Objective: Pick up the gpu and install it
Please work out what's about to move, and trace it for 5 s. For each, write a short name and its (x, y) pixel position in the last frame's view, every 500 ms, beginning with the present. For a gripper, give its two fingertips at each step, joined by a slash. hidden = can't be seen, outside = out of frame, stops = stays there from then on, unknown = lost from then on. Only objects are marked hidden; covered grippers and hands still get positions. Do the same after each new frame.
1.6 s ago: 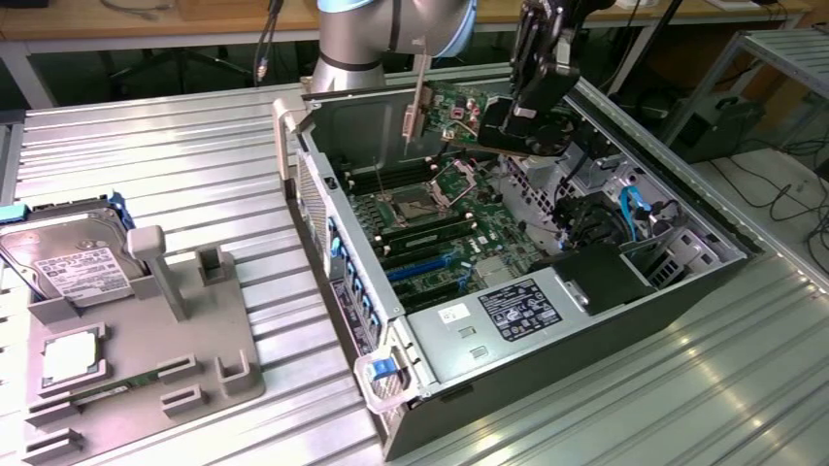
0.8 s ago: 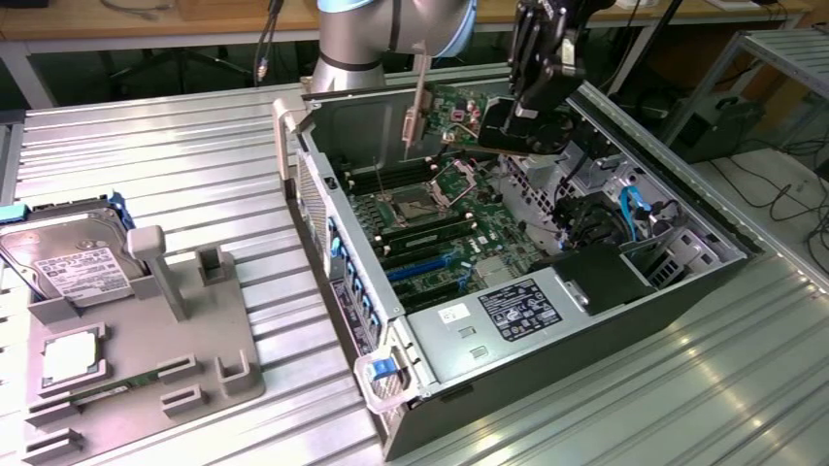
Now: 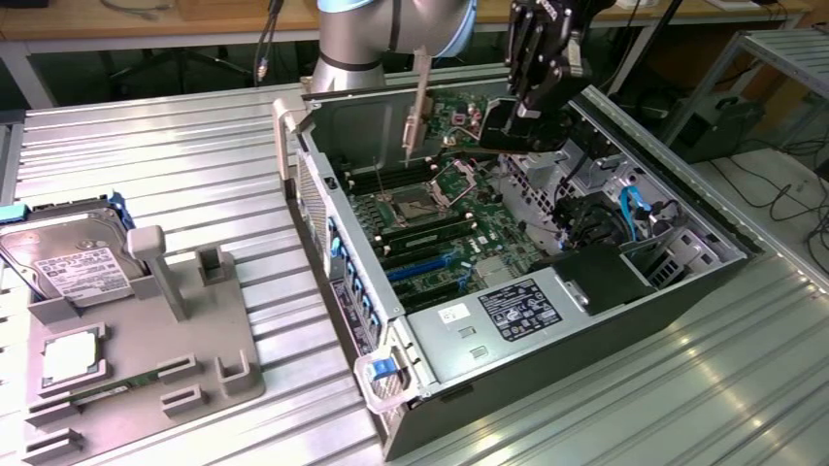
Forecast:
green graphics card with black cooler: (488, 123) (489, 124) (489, 125) (489, 126) (490, 127) (491, 128) (491, 130) (490, 132) (488, 137) (485, 142) (483, 147)
gripper: (510, 122)/(515, 132) (510, 122)/(515, 132) (509, 122)/(516, 132) (509, 122)/(517, 132) (509, 122)/(517, 132) (508, 122)/(517, 132) (508, 122)/(518, 132) (506, 125)/(516, 135) (504, 130)/(514, 140) (502, 135)/(512, 146) (501, 139)/(510, 149)

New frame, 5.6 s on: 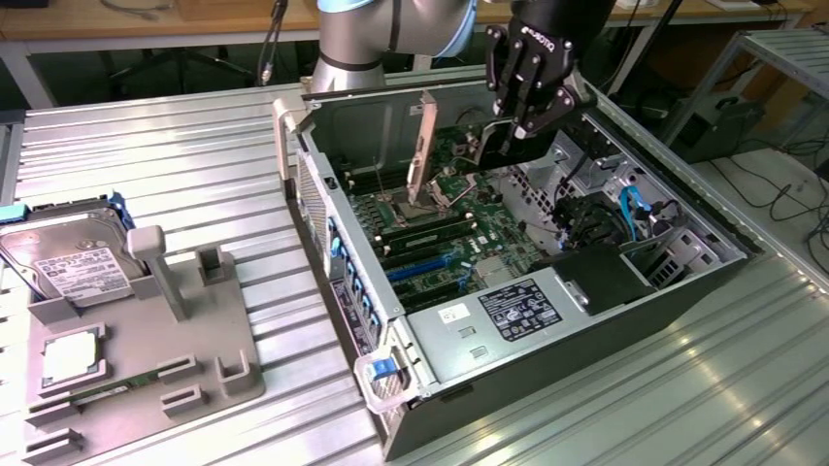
green graphics card with black cooler: (483, 149) (482, 150) (482, 152) (481, 154) (480, 155) (479, 157) (478, 158) (477, 159) (474, 162) (471, 168) (467, 174)
gripper: (500, 141)/(509, 151) (499, 143)/(508, 154) (498, 145)/(507, 155) (498, 146)/(507, 156) (497, 147)/(506, 158) (497, 149)/(505, 159) (496, 150)/(505, 160) (495, 151)/(504, 161) (494, 153)/(503, 163) (491, 161)/(500, 171) (488, 168)/(497, 178)

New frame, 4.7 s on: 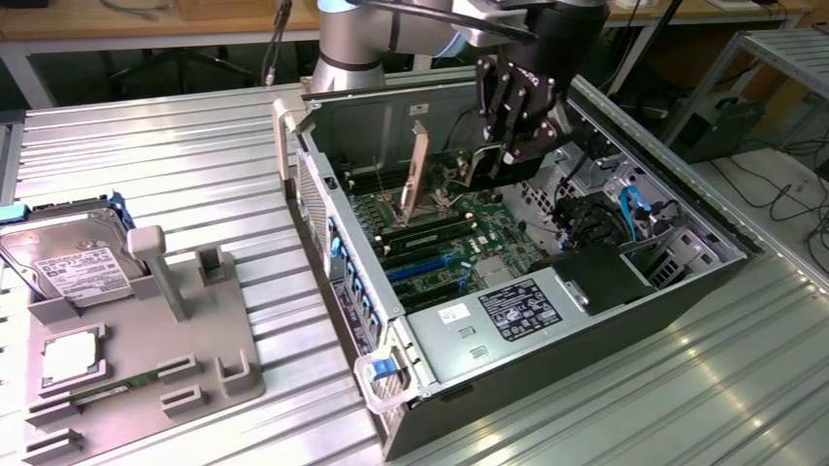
green graphics card with black cooler: (469, 171) (466, 176) (463, 181) (459, 185) (456, 189) (453, 193) (450, 197) (448, 201) (445, 206) (442, 210) (439, 214)
gripper: (490, 164)/(498, 175) (487, 170)/(495, 181) (483, 174)/(491, 185) (478, 179)/(485, 189) (470, 186)/(477, 196) (468, 190)/(475, 200) (467, 191)/(474, 202) (467, 194)/(474, 205) (465, 197)/(472, 207) (461, 201)/(468, 212) (455, 206)/(462, 216)

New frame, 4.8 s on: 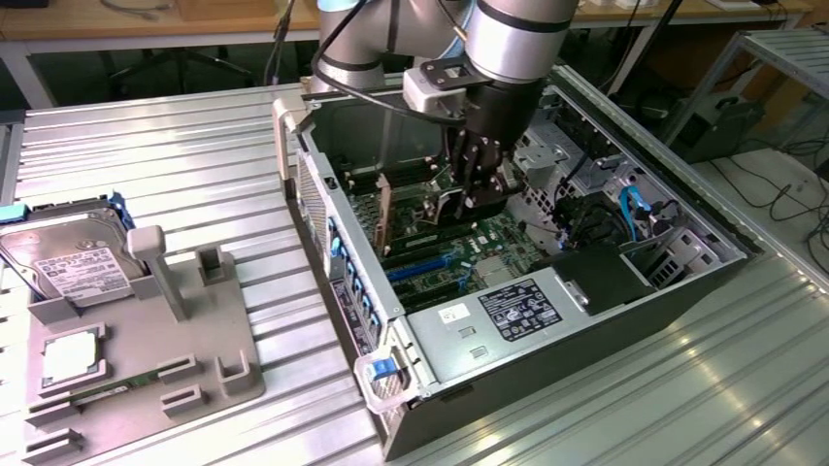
green graphics card with black cooler: (440, 212) (438, 216) (435, 220) (431, 225) (427, 231) (423, 236) (419, 241) (416, 248) (412, 255) stops
gripper: (457, 203)/(464, 214) (455, 210)/(461, 220) (451, 213)/(457, 224) (445, 221)/(451, 231) (440, 227)/(446, 238) (439, 233)/(445, 243) (439, 237)/(445, 248) (432, 244)/(438, 254) stops

